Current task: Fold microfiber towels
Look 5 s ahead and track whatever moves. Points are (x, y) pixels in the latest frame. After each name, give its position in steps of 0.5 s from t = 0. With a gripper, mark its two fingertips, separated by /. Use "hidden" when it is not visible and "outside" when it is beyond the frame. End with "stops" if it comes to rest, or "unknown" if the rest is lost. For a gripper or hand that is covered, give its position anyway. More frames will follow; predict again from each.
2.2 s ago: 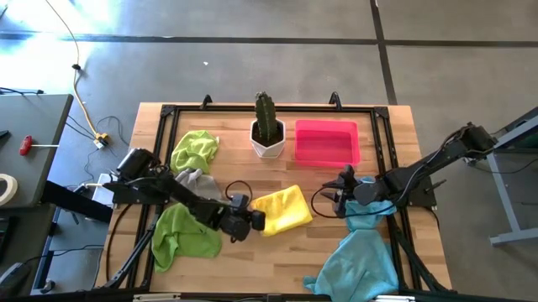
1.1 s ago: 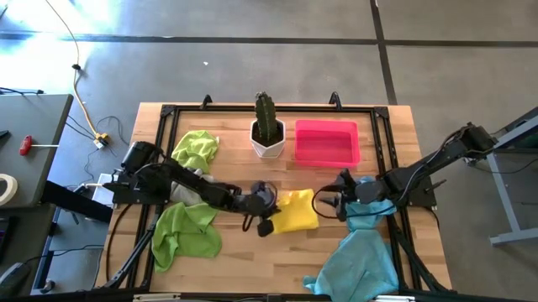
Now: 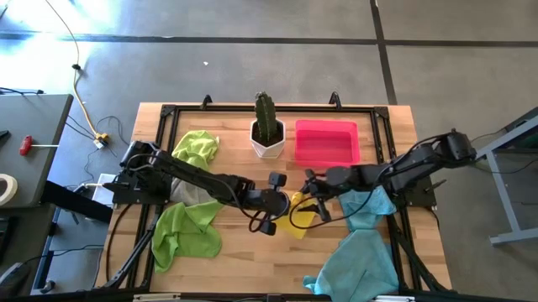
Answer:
yellow microfiber towel: (296, 215) (299, 212) (300, 209) (306, 206) (312, 179) (319, 167) (320, 162) (320, 159) (320, 155) (322, 147) (323, 140)
robot's left gripper: (291, 205)/(291, 205) (289, 199)/(289, 200) (289, 197)/(289, 198) (281, 193)/(282, 197) (273, 187)/(275, 193) (267, 188)/(269, 194) (267, 188)/(268, 194) stops
robot's right gripper: (296, 211)/(293, 199) (297, 214)/(294, 205) (295, 205)/(295, 204) (306, 204)/(306, 204) (325, 176)/(325, 176) (328, 155)/(328, 155) (327, 132)/(327, 132) (329, 140)/(329, 140) (330, 150)/(330, 150) (324, 129)/(324, 129) (331, 125)/(331, 125)

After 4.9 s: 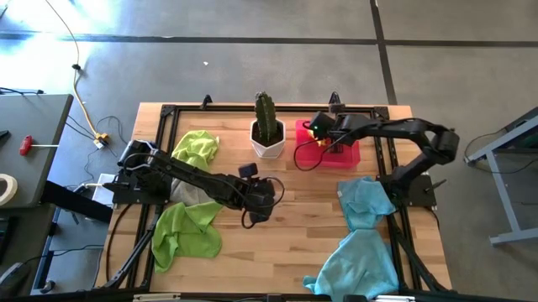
yellow microfiber towel: (324, 139) (323, 141) (326, 147) stops
green microfiber towel: (186, 233) (186, 233) (186, 233) (186, 233) (186, 233) (186, 233) (186, 233) (186, 233) (186, 233) (192, 241) (195, 246)
robot's left gripper: (264, 186)/(265, 192) (264, 186)/(265, 191) (264, 186)/(265, 191) (264, 186)/(265, 192) (237, 197)/(237, 202) (212, 237)/(212, 243) (217, 252)/(218, 260) (212, 242)/(214, 252) (214, 250)/(214, 251) (216, 257)/(216, 257) (213, 243)/(213, 243)
robot's right gripper: (332, 126)/(332, 126) (327, 135)/(327, 135) (329, 153)/(329, 147) (324, 158)/(325, 151) (314, 172)/(314, 164) (303, 213)/(300, 203) (304, 229)/(302, 219) (304, 230)/(302, 219) (294, 236)/(291, 226) (257, 259)/(252, 249) (246, 261)/(241, 252)

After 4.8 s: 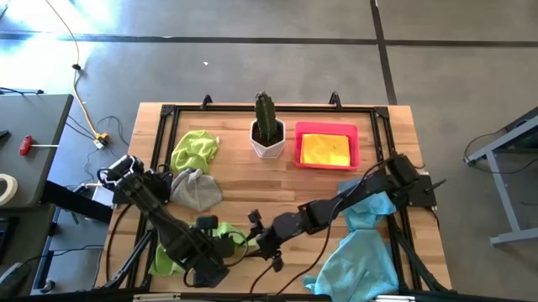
green microfiber towel: (196, 246) (192, 246) (213, 236) (208, 243) (213, 242) (227, 232) (240, 212) (246, 206) (248, 216) (250, 221) (250, 221)
robot's left gripper: (215, 251)/(215, 251) (212, 233)/(212, 233) (217, 222)/(217, 222) (212, 240)/(212, 240) (223, 232)/(223, 233) (245, 210)/(245, 210) (253, 177)/(253, 177) (264, 173)/(264, 174) (258, 198)/(258, 199) (238, 202)/(238, 202) (244, 199)/(244, 199)
robot's right gripper: (244, 258)/(240, 249) (247, 261)/(242, 252) (244, 250)/(240, 243) (247, 211)/(247, 203) (237, 236)/(235, 225) (241, 231)/(240, 220) (244, 223)/(244, 213) (243, 206)/(243, 196) (250, 214)/(249, 205) (273, 223)/(269, 215) (273, 222)/(271, 213)

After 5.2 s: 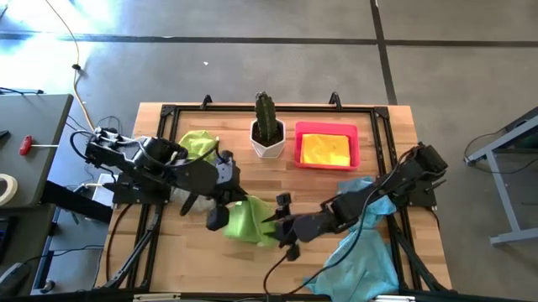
green microfiber towel: (250, 221) (251, 219) (255, 212) (262, 205) (270, 198) (275, 195) (273, 208) (270, 221) (268, 228) (269, 224) (271, 219)
robot's left gripper: (249, 198)/(249, 198) (254, 197)/(254, 197) (259, 189)/(259, 189) (253, 197)/(253, 197) (241, 210)/(241, 210) (247, 150)/(247, 150) (244, 185)/(244, 185) (244, 243)/(243, 243) (243, 270)/(243, 270) (238, 232)/(238, 232) (243, 210)/(243, 210)
robot's right gripper: (263, 232)/(261, 221) (260, 230)/(262, 220) (269, 221)/(274, 213) (280, 215)/(280, 215) (298, 202)/(298, 202) (315, 149)/(315, 149) (312, 177)/(312, 177) (312, 243)/(312, 243) (309, 250)/(309, 250) (297, 226)/(297, 226) (294, 206)/(294, 206)

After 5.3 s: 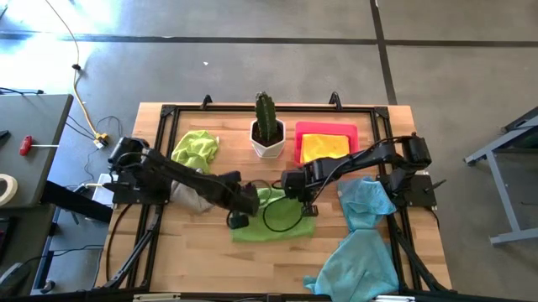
robot's left gripper: (243, 202)/(243, 202) (238, 193)/(238, 193) (229, 186)/(231, 191) (222, 190)/(226, 196) (221, 196)/(225, 201) (221, 200)/(226, 206) (232, 214)/(233, 221) (240, 208)/(241, 215) (246, 227)/(248, 234) (242, 231)/(244, 238) (241, 225)/(242, 232)
robot's right gripper: (300, 199)/(300, 199) (297, 190)/(297, 188) (297, 192)/(297, 182) (292, 207)/(292, 197) (285, 209)/(287, 199) (277, 216)/(279, 205) (270, 219)/(273, 209) (287, 221)/(293, 213) (293, 197)/(295, 188) (259, 216)/(264, 207) (259, 232)/(264, 223)

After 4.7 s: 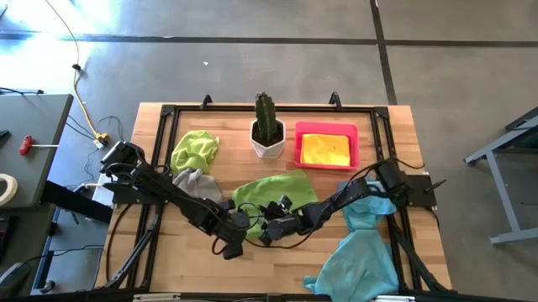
green microfiber towel: (276, 206) (279, 210) (282, 214) (283, 215) (283, 216) (283, 226) (287, 232) (292, 237) stops
robot's left gripper: (240, 229)/(241, 236) (243, 221)/(244, 228) (245, 217)/(247, 224) (244, 220)/(245, 227) (243, 221)/(245, 229) (243, 222)/(245, 229) (245, 227)/(245, 235) (260, 256)/(257, 264) (260, 259)/(257, 267) (256, 264)/(253, 273) (253, 268)/(250, 276)
robot's right gripper: (257, 222)/(262, 213) (263, 239)/(267, 229) (279, 244)/(282, 234) (256, 233)/(260, 223) (257, 245)/(261, 235) (273, 268)/(275, 258) (286, 281)/(287, 269) (291, 249)/(293, 238) (286, 214)/(291, 204) (262, 209)/(265, 199) (282, 221)/(286, 211)

